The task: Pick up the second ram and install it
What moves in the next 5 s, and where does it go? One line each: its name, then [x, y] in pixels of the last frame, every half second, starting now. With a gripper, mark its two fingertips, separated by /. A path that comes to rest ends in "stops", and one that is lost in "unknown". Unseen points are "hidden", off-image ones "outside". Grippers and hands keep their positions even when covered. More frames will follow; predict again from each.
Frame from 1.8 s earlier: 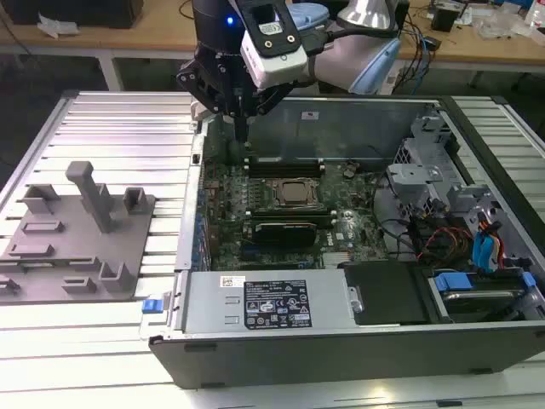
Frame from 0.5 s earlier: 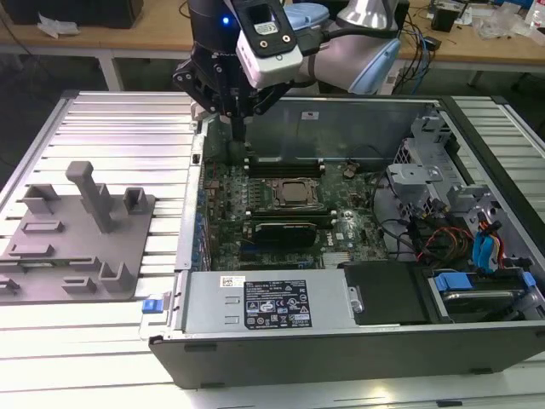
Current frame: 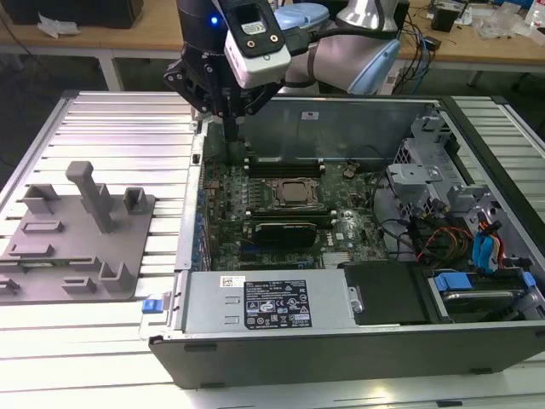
gripper: [228, 154]/[228, 154] [223, 154]/[223, 154] [215, 154]/[215, 154] [201, 154]/[201, 154] [193, 154]/[193, 154] [184, 155]/[184, 155] [175, 155]/[175, 155] [166, 155]/[166, 155] [157, 155]/[157, 155] [144, 156]/[144, 156] [126, 156]/[126, 156]

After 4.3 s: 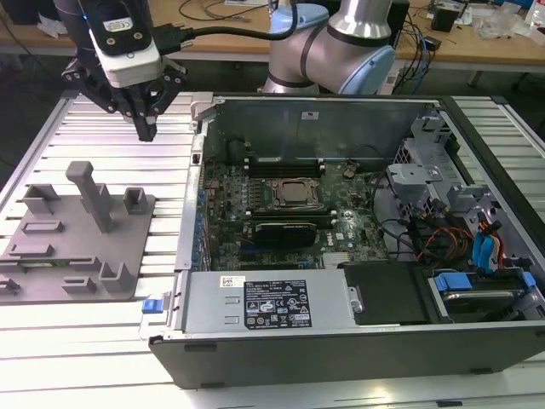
gripper: [148, 155]/[148, 155] [134, 156]/[134, 156] [116, 157]/[116, 157] [93, 159]/[93, 159] [78, 162]/[78, 162] [71, 166]/[71, 166] [59, 175]/[59, 175] [49, 183]/[49, 183] [39, 192]/[39, 192] [35, 198]/[35, 198] [31, 203]/[31, 203]

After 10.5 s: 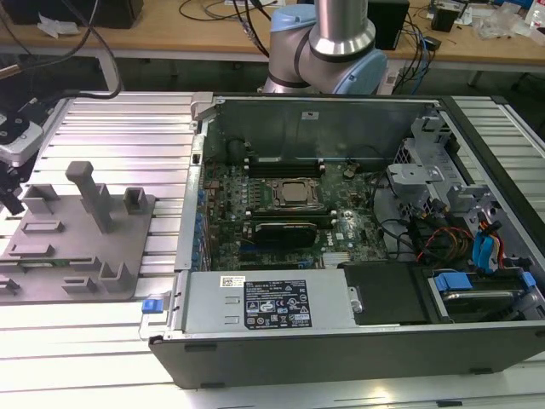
gripper: [20, 227]/[20, 227] [20, 229]/[20, 229] [20, 230]/[20, 230] [21, 232]/[21, 232] [21, 234]/[21, 234] [22, 236]/[22, 236] [22, 237]/[22, 237] [23, 239]/[23, 239] [23, 246]/[23, 246] [23, 250]/[23, 250] [26, 253]/[26, 253]

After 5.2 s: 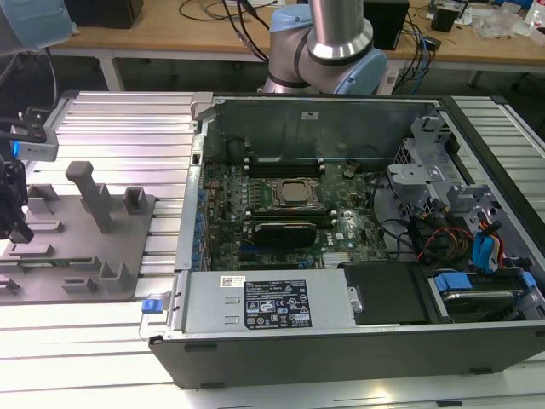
gripper: [27, 255]/[27, 255] [31, 260]/[31, 260] [33, 264]/[33, 264] [35, 266]/[35, 266] [37, 261]/[32, 272] [40, 262]/[34, 277] [41, 265]/[35, 280] [42, 267]/[37, 282] stops

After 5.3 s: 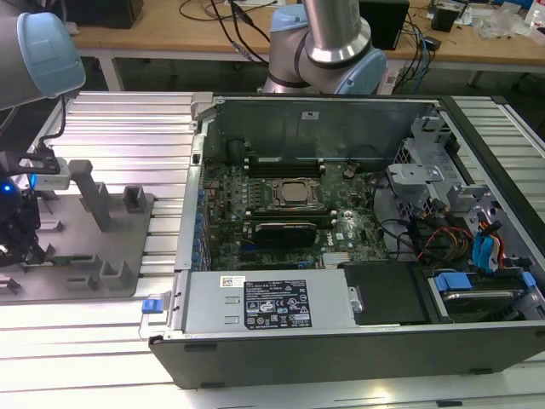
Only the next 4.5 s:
green RAM stick: [45, 261] [41, 255] [37, 248] [32, 242] [28, 236] [23, 227] [17, 217] [11, 208] [6, 195] [2, 166]
gripper: [40, 275]/[40, 275] [39, 274]/[39, 274] [33, 268]/[33, 268] [27, 260]/[27, 260] [19, 251]/[19, 251] [13, 244]/[13, 244] [6, 236]/[6, 236] outside outside outside

